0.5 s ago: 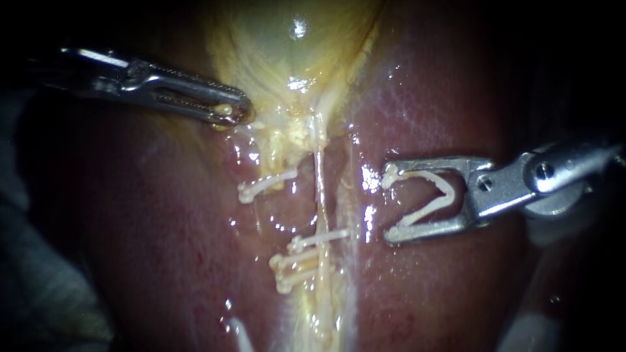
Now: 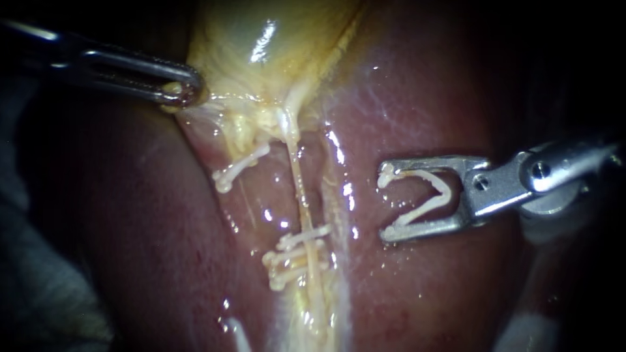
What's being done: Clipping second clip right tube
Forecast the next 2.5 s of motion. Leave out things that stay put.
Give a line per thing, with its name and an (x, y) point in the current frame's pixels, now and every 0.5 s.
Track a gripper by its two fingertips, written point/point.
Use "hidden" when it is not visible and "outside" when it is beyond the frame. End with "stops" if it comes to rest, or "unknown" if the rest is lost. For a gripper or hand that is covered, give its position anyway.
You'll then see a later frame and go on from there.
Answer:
white surgical clip: (415, 198) (374, 207) (334, 216) (316, 223) (305, 223) (299, 233)
right gripper: (380, 167)/(380, 236) (346, 182)/(340, 240) (312, 197)/(299, 244) (296, 205)/(281, 248) (282, 205)/(270, 248) (266, 217)/(268, 258)

